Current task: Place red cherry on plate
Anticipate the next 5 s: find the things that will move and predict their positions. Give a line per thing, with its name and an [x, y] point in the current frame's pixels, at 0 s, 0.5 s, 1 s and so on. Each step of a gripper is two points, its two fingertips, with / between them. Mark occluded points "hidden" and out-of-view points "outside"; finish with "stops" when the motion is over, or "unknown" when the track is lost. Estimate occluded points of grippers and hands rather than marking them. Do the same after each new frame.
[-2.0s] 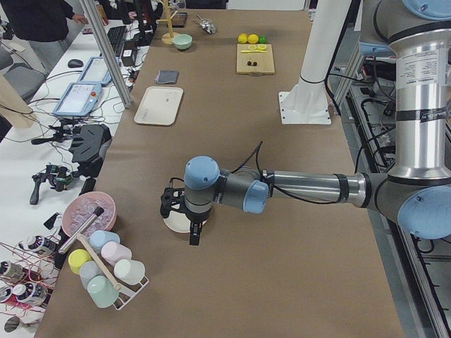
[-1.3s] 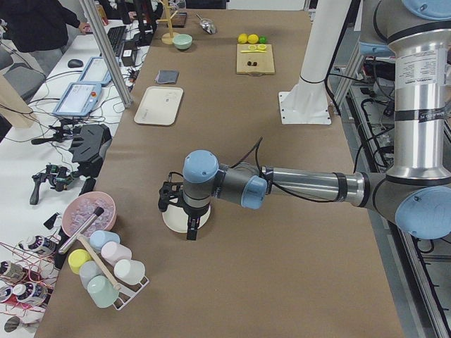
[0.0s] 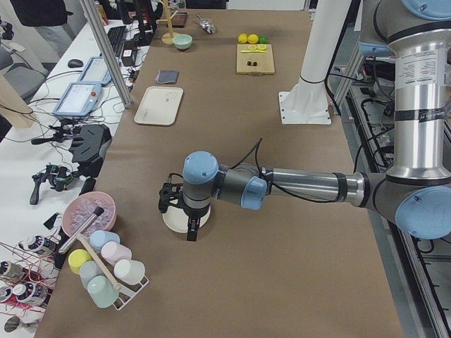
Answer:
robot's left gripper: [192, 237]/[196, 213] [192, 237]/[196, 213] [192, 238]/[196, 213] [192, 239]/[196, 214] [192, 239]/[196, 214] [192, 238]/[196, 214] [192, 238]/[196, 214] [192, 237]/[196, 213] [189, 234]/[194, 210] [180, 229]/[186, 206] [172, 237]/[176, 215]

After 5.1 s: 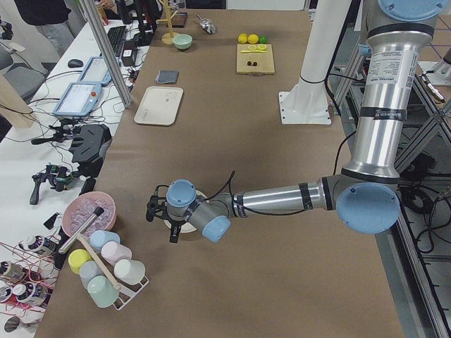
round cream plate: [186, 211] [186, 211] [188, 211] [193, 208] [198, 206] [197, 206] [186, 181] [191, 145] [202, 106] [218, 98] [221, 99]
robot's left gripper: [175, 237]/[179, 215] [184, 235]/[189, 215] [188, 239]/[192, 218] [190, 239]/[194, 222] [193, 233]/[194, 230] [189, 228]/[190, 226] [179, 208]/[179, 207] [179, 166]/[179, 165] [206, 122]/[206, 121] [224, 111]/[224, 110] [227, 114]/[226, 113]

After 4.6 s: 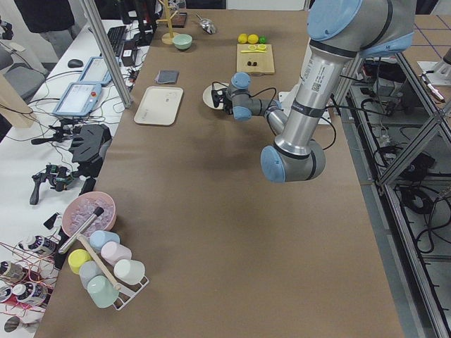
robot's left gripper: [225, 111]/[225, 110] [227, 114]/[226, 114] [225, 119]/[224, 110] [209, 128]/[210, 114] [194, 136]/[195, 121] [190, 139]/[191, 124] [186, 140]/[189, 126] [185, 140]/[189, 125] [185, 139]/[189, 124] [185, 139]/[188, 124] [178, 144]/[183, 129]
robot's right gripper: outside outside [222, 0]/outside [220, 17]/[220, 12] [223, 37]/[225, 32] [235, 53]/[236, 47] [246, 64]/[246, 57] [250, 64]/[250, 57] [252, 64]/[252, 62] [249, 61]/[249, 61] [242, 63]/[242, 63]

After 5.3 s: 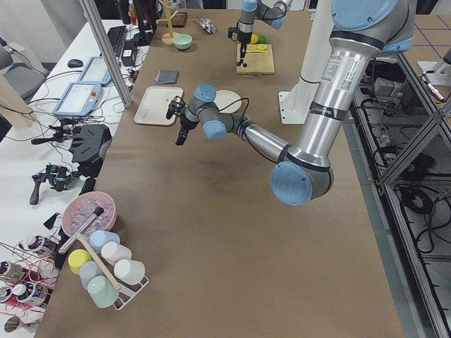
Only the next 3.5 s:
dark red cherry pair: [242, 64] [227, 87] [225, 98] stops
robot's left gripper: [174, 154]/[178, 139] [170, 164]/[174, 148] [170, 165]/[173, 150] [171, 167]/[175, 152] [172, 180]/[176, 163] [164, 200]/[169, 181] [162, 223]/[170, 201] [163, 238]/[172, 213]
robot's right gripper: [236, 71]/[236, 71] [224, 89]/[224, 89] [225, 101]/[225, 101] [227, 104]/[227, 98] [220, 80]/[220, 72] [213, 45]/[211, 38] [212, 19]/[210, 13] [222, 8]/[221, 2]

